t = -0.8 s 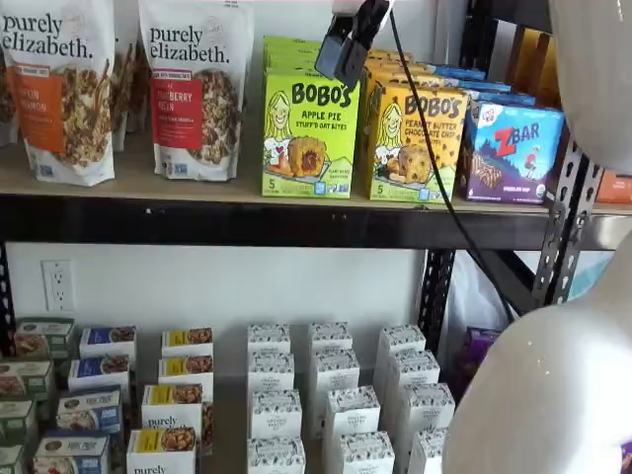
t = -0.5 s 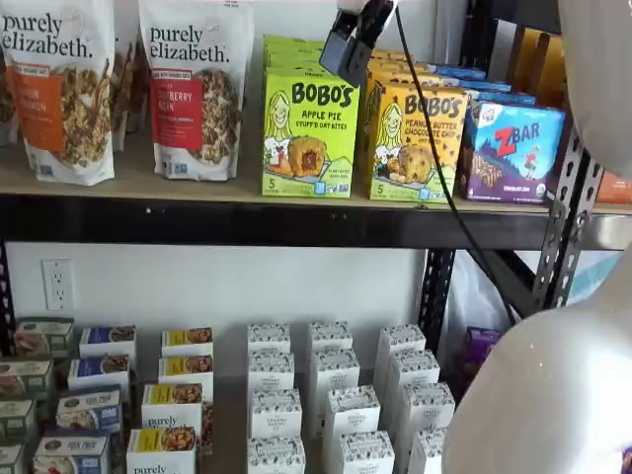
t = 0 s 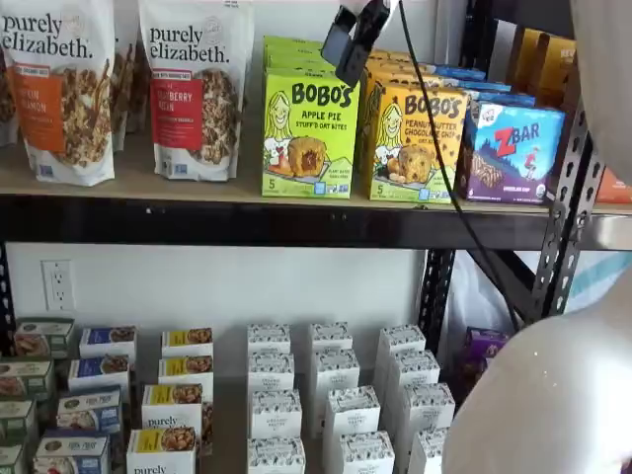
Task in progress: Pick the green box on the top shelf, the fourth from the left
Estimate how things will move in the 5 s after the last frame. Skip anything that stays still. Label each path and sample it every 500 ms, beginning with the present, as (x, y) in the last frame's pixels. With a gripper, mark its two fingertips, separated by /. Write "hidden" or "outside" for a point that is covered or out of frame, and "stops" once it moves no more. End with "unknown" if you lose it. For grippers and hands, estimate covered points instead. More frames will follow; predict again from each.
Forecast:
black two-finger gripper: (346, 81)/(329, 61) (334, 77)/(323, 48) (328, 76)/(319, 43) (327, 83)/(319, 51) (335, 93)/(326, 61) (343, 104)/(333, 70) (343, 111)/(335, 77) (343, 120)/(335, 84) (340, 123)/(335, 88) (339, 123)/(336, 97) (338, 124)/(337, 102)

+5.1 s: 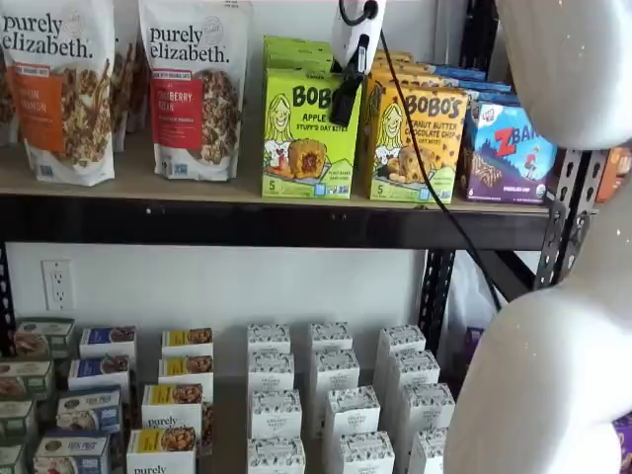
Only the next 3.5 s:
green Bobo's apple pie box: (311, 133) (311, 133) (309, 133) (309, 132) (310, 124) (319, 118) (337, 114) (355, 110)
black two-finger gripper: (338, 124)/(337, 104) (338, 124)/(337, 104) (337, 124)/(336, 104) (337, 123)/(336, 102) (337, 114)/(336, 94) (347, 107)/(345, 87) (366, 102)/(364, 82) (386, 97)/(382, 78)

